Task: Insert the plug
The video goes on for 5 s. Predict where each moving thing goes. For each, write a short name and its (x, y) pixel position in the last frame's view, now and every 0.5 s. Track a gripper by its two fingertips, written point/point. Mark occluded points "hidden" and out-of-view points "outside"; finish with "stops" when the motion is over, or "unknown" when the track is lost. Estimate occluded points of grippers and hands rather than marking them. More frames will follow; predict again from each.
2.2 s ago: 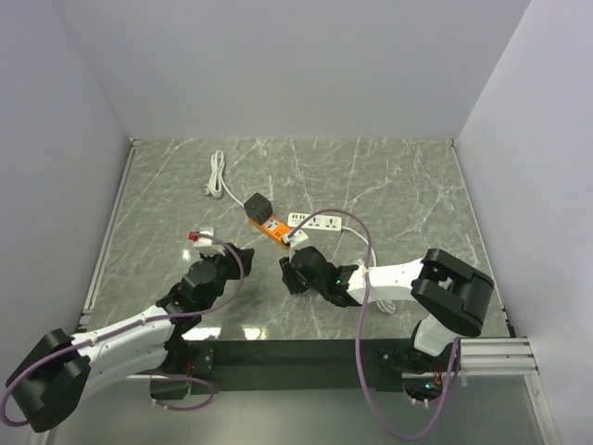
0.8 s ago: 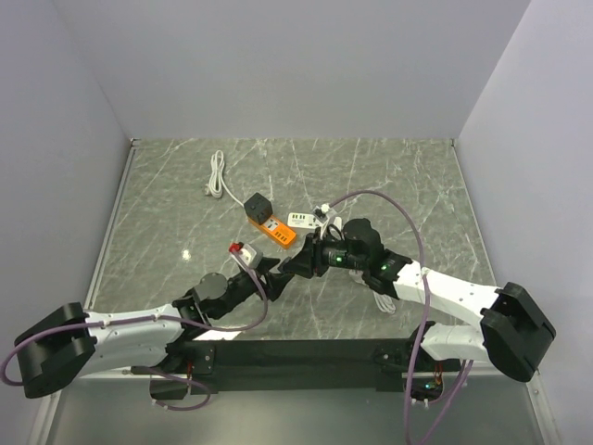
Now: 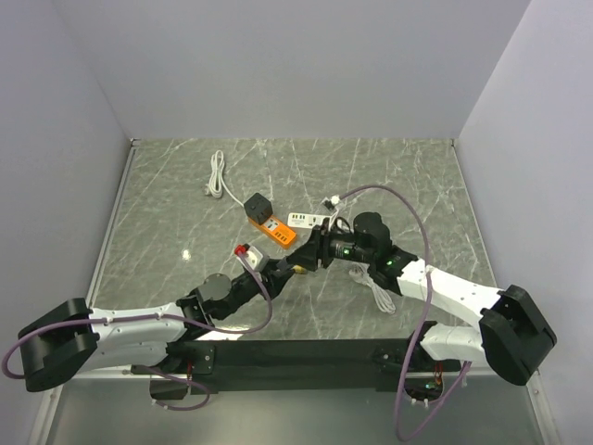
small grey plug adapter: (284, 265) (284, 269) (282, 271) (280, 272) (279, 271) (284, 262) (288, 254) stops
robot's left gripper: (286, 261)/(294, 269) (285, 267)/(293, 275) (284, 269)/(292, 277) (279, 271)/(286, 279) (278, 268)/(286, 276) (270, 256)/(292, 278) (267, 250)/(280, 272) (274, 249)/(279, 273) (286, 250)/(290, 271) (287, 250)/(291, 267) (290, 255)/(293, 265)
robot's right gripper: (287, 258)/(294, 252) (288, 258)/(297, 250) (287, 264)/(292, 260) (286, 263)/(286, 263) (285, 260)/(285, 260) (291, 253)/(291, 253) (299, 242)/(299, 242) (302, 241)/(302, 241) (301, 244)/(301, 244) stops

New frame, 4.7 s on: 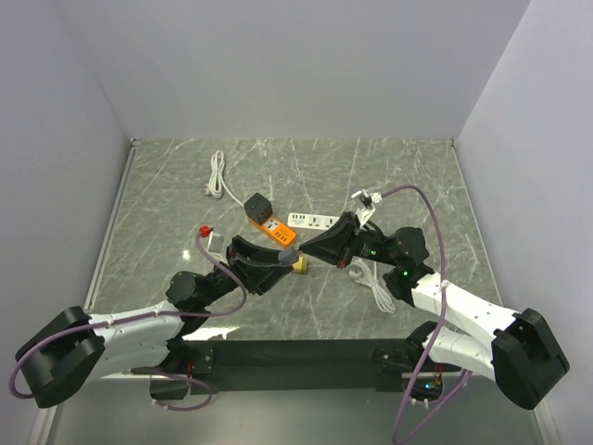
small grey plug adapter: (288, 256) (289, 255) (287, 250) (277, 232) (281, 211) (301, 203) hidden hidden hidden hidden hidden
robot's left gripper: (289, 253)/(292, 265) (289, 254)/(291, 264) (289, 254)/(290, 260) (278, 233)/(282, 240) (276, 213)/(282, 216) (296, 205)/(303, 207) (308, 198)/(316, 200) (306, 217)/(314, 220) (307, 218)/(315, 221) stops
robot's right gripper: (299, 246)/(299, 246) (299, 247)/(299, 247) (299, 246)/(299, 246) (300, 250)/(306, 238) (317, 227)/(339, 221) (331, 220)/(356, 219) (359, 209)/(384, 213) stops

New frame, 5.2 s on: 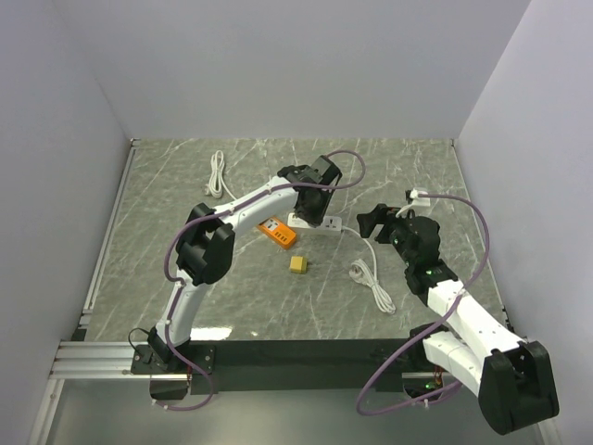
white power strip: (315, 222) (315, 222) (315, 223) (314, 224) (311, 224) (305, 225) (302, 230) stops
robot's left gripper: (309, 221)/(317, 224) (309, 221)/(317, 224) (310, 220)/(318, 224) (305, 227)/(313, 230) (307, 223)/(315, 226) (304, 221)/(312, 224) (291, 229)/(299, 234) (287, 220)/(294, 225) (291, 223)/(298, 228) (293, 226)/(300, 231) (296, 226)/(303, 231)
robot's right gripper: (359, 215)/(383, 216) (359, 214)/(383, 215) (355, 214)/(377, 217) (351, 220)/(369, 224) (339, 232)/(356, 233) (335, 248)/(338, 248) (328, 260)/(328, 260) stops

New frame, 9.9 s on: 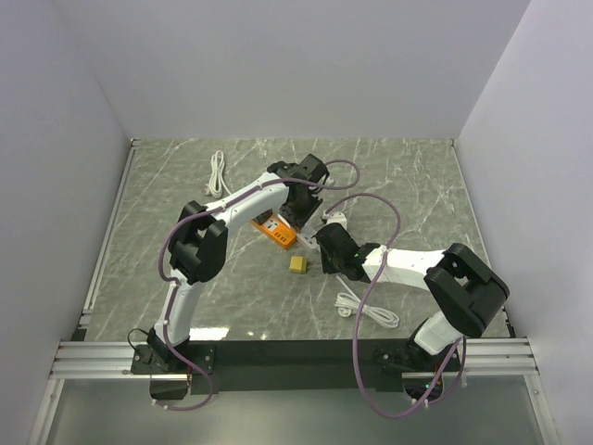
robot's left gripper: (292, 225)/(299, 230) (292, 224)/(299, 229) (292, 225)/(299, 230) (295, 225)/(301, 230) (295, 225)/(302, 230) (295, 227)/(302, 232) (293, 224)/(308, 233) (274, 227)/(302, 240) (248, 215)/(278, 225) (234, 232)/(263, 237) (238, 233)/(266, 238)
robot's right gripper: (326, 262)/(326, 262) (326, 262)/(326, 262) (326, 262)/(326, 262) (326, 262)/(326, 262) (326, 262)/(326, 262) (326, 262)/(326, 262) (327, 262)/(327, 262) (328, 262)/(328, 262) (321, 241)/(347, 237) (298, 262)/(318, 254) (295, 270)/(310, 261)

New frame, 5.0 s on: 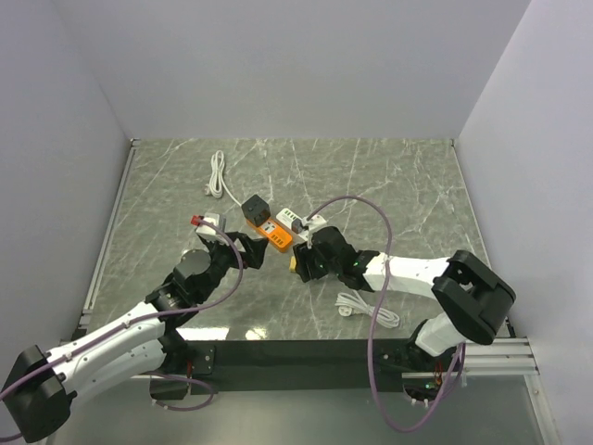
small yellow plug adapter: (296, 264) (294, 261) (295, 259) (292, 257) (289, 255) (289, 254) (290, 254) (292, 253) (281, 245) (279, 242) (289, 238)
robot's left gripper: (237, 233)/(266, 238) (239, 234)/(267, 239) (244, 236)/(272, 243) (258, 240)/(282, 252) (274, 248)/(294, 260) (281, 250)/(296, 261) (286, 251)/(297, 260) (292, 254)/(296, 257) (281, 243)/(286, 245) (274, 237)/(280, 238) (284, 237)/(291, 238)
robot's right gripper: (296, 269)/(311, 261) (297, 274)/(307, 268) (301, 269)/(301, 269) (303, 268)/(303, 268) (293, 268)/(293, 268) (293, 268)/(293, 268) (294, 267)/(294, 267) (295, 266)/(295, 266) (290, 267)/(305, 252) (307, 247)/(325, 238) (324, 250)/(335, 248)

